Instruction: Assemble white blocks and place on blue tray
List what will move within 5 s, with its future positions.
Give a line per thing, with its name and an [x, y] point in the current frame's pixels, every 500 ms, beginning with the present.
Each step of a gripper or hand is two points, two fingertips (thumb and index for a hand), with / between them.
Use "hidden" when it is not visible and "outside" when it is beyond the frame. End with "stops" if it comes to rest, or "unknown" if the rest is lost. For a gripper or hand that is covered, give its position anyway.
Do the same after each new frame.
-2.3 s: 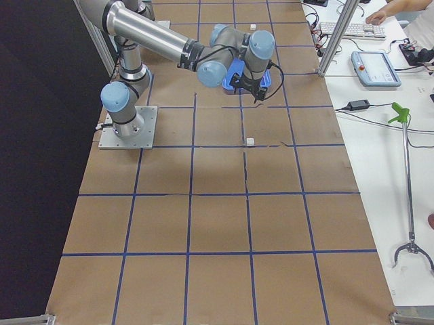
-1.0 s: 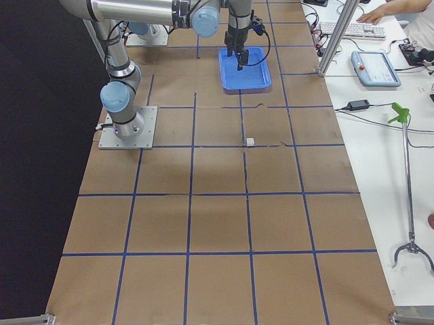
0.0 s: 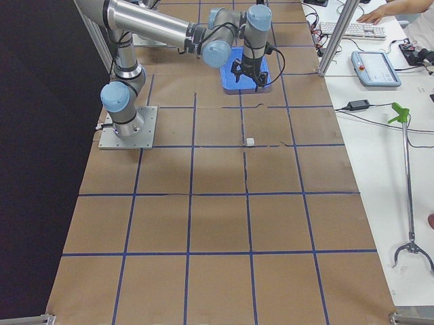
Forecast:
white block: hidden [253, 27] [253, 27] [253, 30] [252, 38] [251, 45] [247, 53] [241, 60] [241, 65] stops
robot's left gripper: [258, 10]/[260, 19] [255, 20]/[256, 28] [255, 21]/[255, 29] [255, 23]/[255, 29] [256, 24]/[256, 27] [257, 38]/[255, 42] [247, 54]/[243, 56] [242, 62]/[237, 63] [245, 65]/[240, 66] stops
robot's right gripper: [238, 82]/[256, 91] [248, 109]/[268, 112] [250, 131]/[269, 131] [246, 143]/[264, 143] [244, 143]/[261, 144] [250, 143]/[257, 143] [254, 138]/[261, 138] [258, 121]/[265, 121] [253, 109]/[261, 109] [247, 105]/[254, 104] [247, 104]/[254, 104]

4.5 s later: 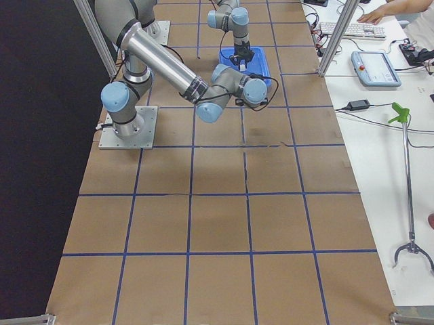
robot's left gripper: [246, 67]/[241, 69] [245, 66]/[240, 68] [249, 57]/[234, 60] [244, 21]/[230, 26] [235, 5]/[222, 10] outside/[226, 6] outside/[233, 2] outside/[234, 1] outside/[234, 1] stops
robot's right gripper: [247, 105]/[254, 104] [247, 104]/[254, 104] [246, 100]/[253, 100] [245, 89]/[251, 88] [243, 74]/[249, 74] [243, 70]/[249, 70] [242, 71]/[248, 71] stops

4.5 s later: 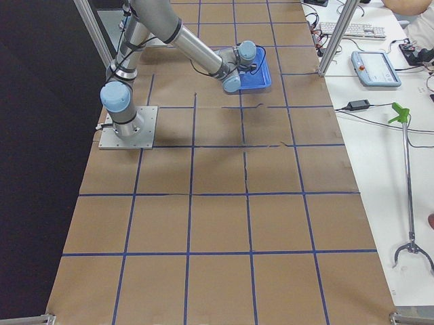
human hand: outside outside outside [375, 16]/[371, 16] [378, 14]/[374, 13] [381, 11]/[377, 9] [382, 13]/[378, 12] [383, 17]/[378, 17] [383, 22]/[378, 23] [378, 19]/[372, 20] [372, 16]/[367, 17]
robot's right gripper: [239, 72]/[245, 72] [239, 72]/[245, 72] [237, 73]/[243, 73] [238, 72]/[243, 72] [238, 72]/[244, 72] [238, 72]/[244, 72] [237, 71]/[245, 72] [238, 68]/[253, 69] [242, 65]/[258, 69] [237, 65]/[250, 74] [233, 61]/[241, 74]

